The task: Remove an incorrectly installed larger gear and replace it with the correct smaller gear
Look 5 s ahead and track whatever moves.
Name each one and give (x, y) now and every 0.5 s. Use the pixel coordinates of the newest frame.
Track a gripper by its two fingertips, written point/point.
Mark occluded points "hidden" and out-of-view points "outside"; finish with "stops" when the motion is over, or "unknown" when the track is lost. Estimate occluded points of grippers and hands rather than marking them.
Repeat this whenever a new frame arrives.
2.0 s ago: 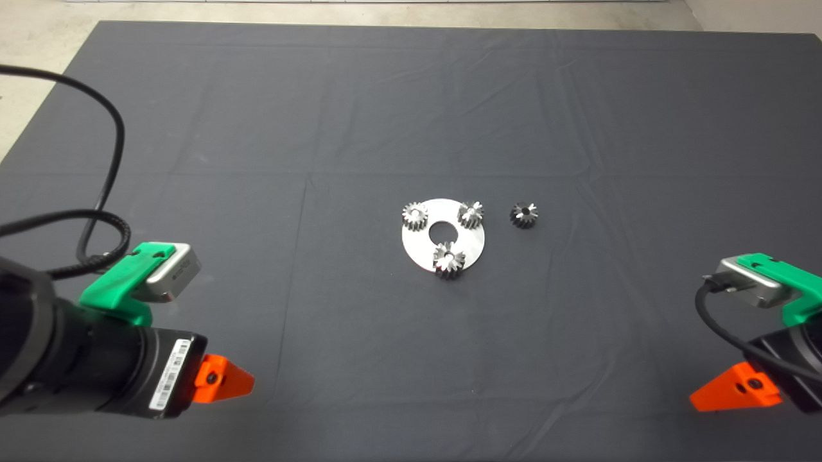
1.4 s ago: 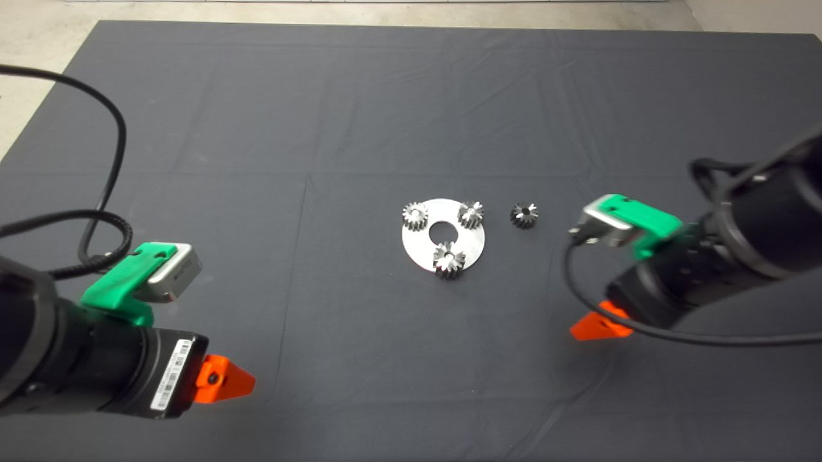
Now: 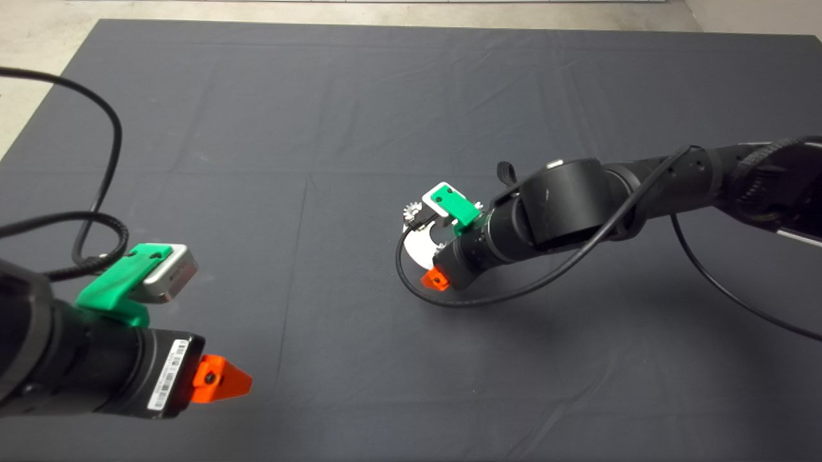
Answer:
robot's right gripper: (428, 277)/(471, 242) (430, 272)/(472, 240) (429, 274)/(468, 245) (432, 272)/(465, 246) (434, 269)/(463, 247) (433, 272)/(458, 252) (436, 269)/(458, 253) (437, 269)/(457, 253) (437, 268)/(457, 253) (437, 266)/(457, 250) (435, 257)/(455, 240)

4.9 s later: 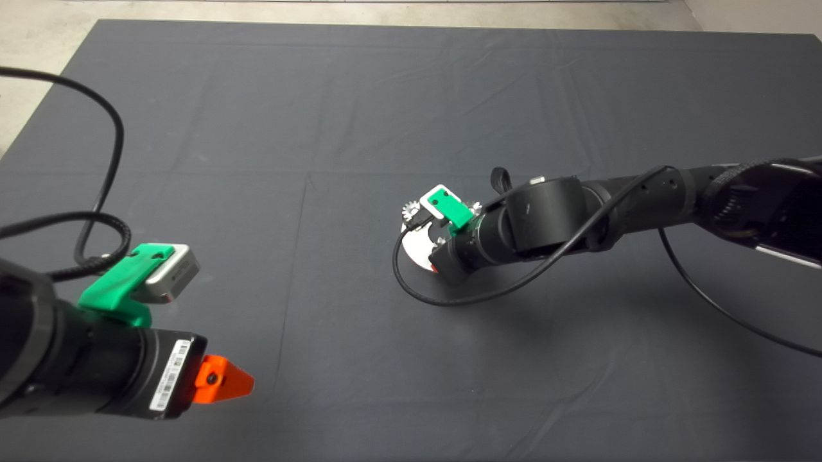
large silver bevel gear: (447, 254) (450, 237) (498, 224) (520, 245) (524, 255) (525, 261) stops
robot's right gripper: (437, 262)/(457, 246) (438, 244)/(459, 227) (494, 227)/(516, 214) (515, 250)/(536, 237) (514, 267)/(535, 254) (518, 266)/(539, 254) (515, 265)/(539, 251) (513, 265)/(543, 247) (518, 240)/(554, 222) (525, 227)/(568, 210) (523, 222)/(567, 208)

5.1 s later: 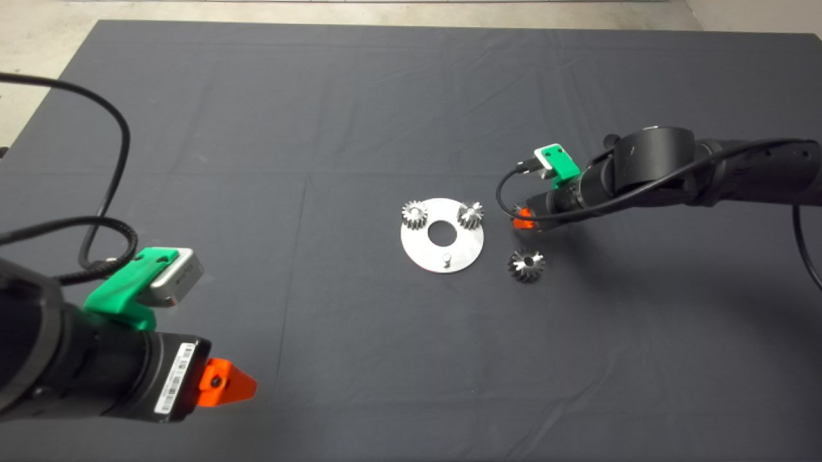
robot's right gripper: (520, 222)/(563, 208) (508, 215)/(550, 203) (507, 215)/(549, 203) (510, 212)/(550, 201) (512, 211)/(550, 201) (513, 217)/(548, 207) (511, 216)/(541, 208) (512, 215)/(540, 208) (513, 214)/(537, 209) stops

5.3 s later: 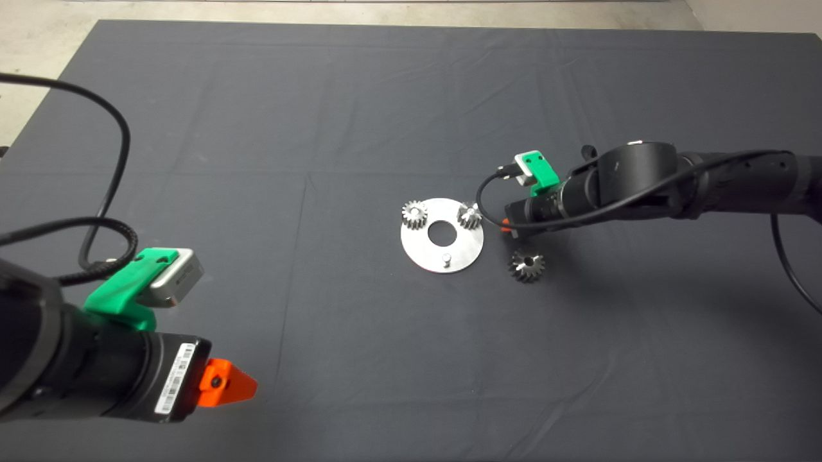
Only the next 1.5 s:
robot's right gripper: (509, 221)/(527, 216) (523, 164)/(545, 156) (467, 211)/(487, 200) (438, 252)/(457, 241)

